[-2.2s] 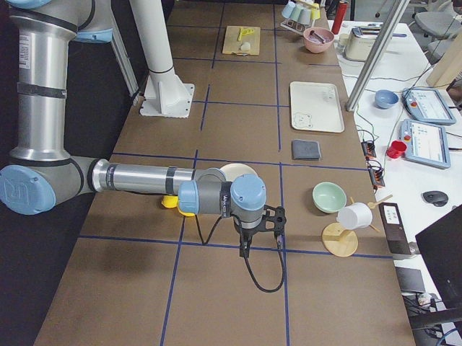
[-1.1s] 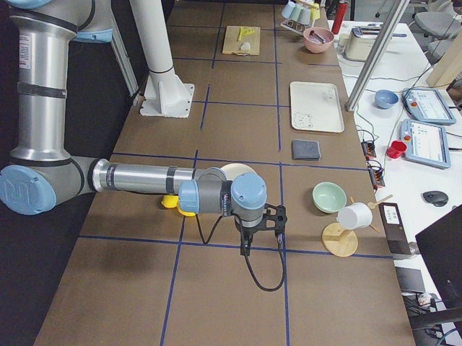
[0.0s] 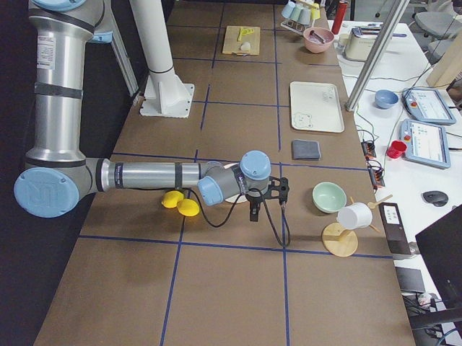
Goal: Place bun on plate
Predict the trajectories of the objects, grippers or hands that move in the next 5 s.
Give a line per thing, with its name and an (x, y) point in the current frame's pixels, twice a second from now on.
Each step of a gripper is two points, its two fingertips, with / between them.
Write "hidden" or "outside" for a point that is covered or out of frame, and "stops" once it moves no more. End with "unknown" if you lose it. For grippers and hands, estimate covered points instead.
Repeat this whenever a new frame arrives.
round cream plate: (238, 182) (238, 182) (238, 182) (238, 182) (238, 182) (240, 169) (244, 150) (253, 110) (253, 97) (249, 97) (248, 100)
robot's right gripper: (257, 192)/(255, 214) (246, 186)/(242, 205) (235, 192)/(232, 210) (234, 196)/(230, 213) (234, 200)/(232, 206) (234, 194)/(233, 195) (242, 162)/(242, 163) (253, 120)/(253, 121) (246, 107)/(246, 108) (243, 110)/(243, 110) (243, 109)/(242, 112)

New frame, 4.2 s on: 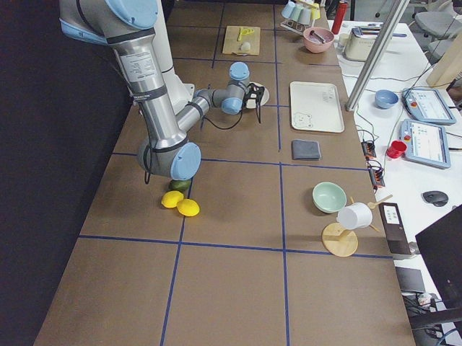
robot's left gripper: outside outside outside outside (259, 3)/(259, 11) (252, 19)/(252, 26) (248, 31)/(249, 38) (247, 38)/(248, 46) (247, 42)/(248, 49) stops
robot's right gripper: (244, 107)/(244, 108) (242, 111)/(242, 111) (246, 105)/(243, 113) (255, 96)/(250, 111) (262, 99)/(260, 113) (269, 103)/(269, 119) (272, 116)/(273, 133) (273, 126)/(274, 143) (272, 127)/(274, 144) stops

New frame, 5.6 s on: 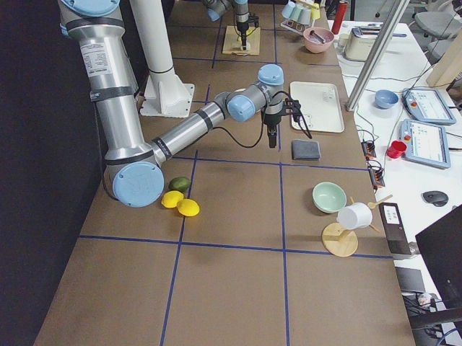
small white bun: (245, 47) (245, 47) (246, 49) (247, 57) (248, 65) (248, 73) (247, 86) (245, 96) (245, 99) stops
robot's left gripper: (245, 44)/(245, 49) (245, 45)/(245, 49) (244, 45)/(244, 47) (243, 44)/(243, 46) (249, 52)/(250, 54) (247, 75)/(247, 78) (246, 89)/(246, 92) (246, 95)/(246, 98) (245, 97)/(245, 101) (245, 94)/(245, 102) (251, 82)/(252, 91)
robot's right gripper: (272, 130)/(273, 147) (271, 130)/(272, 147) (271, 129)/(272, 146) (269, 130)/(270, 148) (269, 137)/(270, 155) (267, 146)/(268, 164) stops

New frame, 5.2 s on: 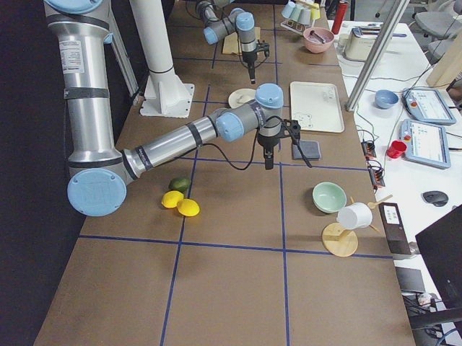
robot's left gripper: (254, 70)/(255, 80) (263, 42)/(263, 51) (272, 16)/(270, 24) outside outside outside outside outside stops
robot's right gripper: (267, 151)/(269, 170) (262, 179)/(266, 201) (252, 202)/(256, 226) (246, 211)/(249, 236) stops

